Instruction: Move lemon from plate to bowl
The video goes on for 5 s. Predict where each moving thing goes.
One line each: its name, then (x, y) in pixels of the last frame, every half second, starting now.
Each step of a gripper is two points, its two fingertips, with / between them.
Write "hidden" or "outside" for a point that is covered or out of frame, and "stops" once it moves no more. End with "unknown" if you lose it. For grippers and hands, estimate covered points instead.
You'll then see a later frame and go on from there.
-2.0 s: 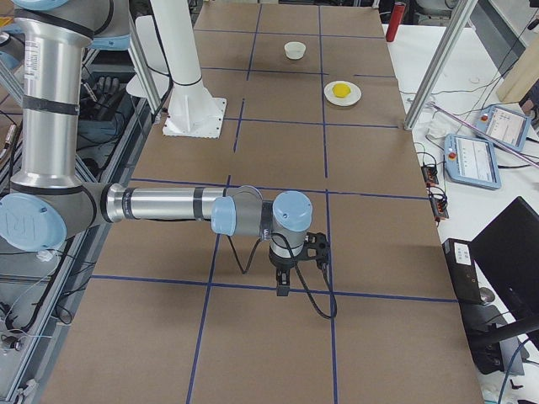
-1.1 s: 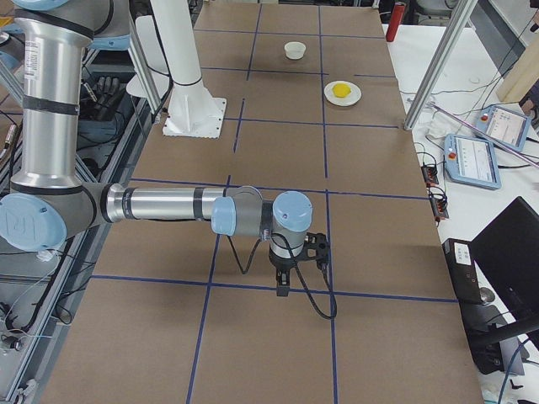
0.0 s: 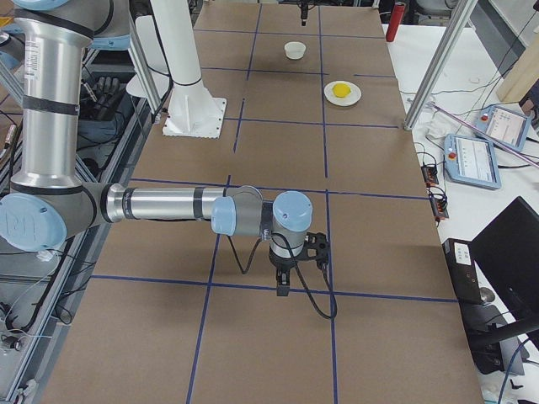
yellow lemon: (341, 90) (341, 90) (341, 90) (341, 90) (341, 90) (341, 90) (341, 90) (336, 82) (327, 64) (311, 50) (295, 41)
robot's left gripper: (302, 22)/(303, 28) (312, 47)/(315, 54) (328, 61)/(332, 68) (341, 75)/(342, 83) (343, 82)/(342, 92) (341, 87)/(340, 97) (342, 88)/(342, 97) (344, 89)/(343, 97) (335, 68)/(335, 74) (310, 48)/(308, 54) (296, 42)/(295, 48)

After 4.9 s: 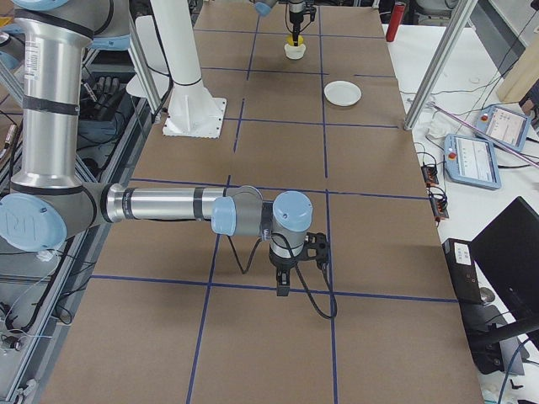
robot's left gripper: (297, 42)/(296, 48) (296, 43)/(294, 49) (296, 44)/(295, 50) (297, 44)/(296, 51) (301, 36)/(299, 44) (304, 4)/(301, 12) outside outside outside stops

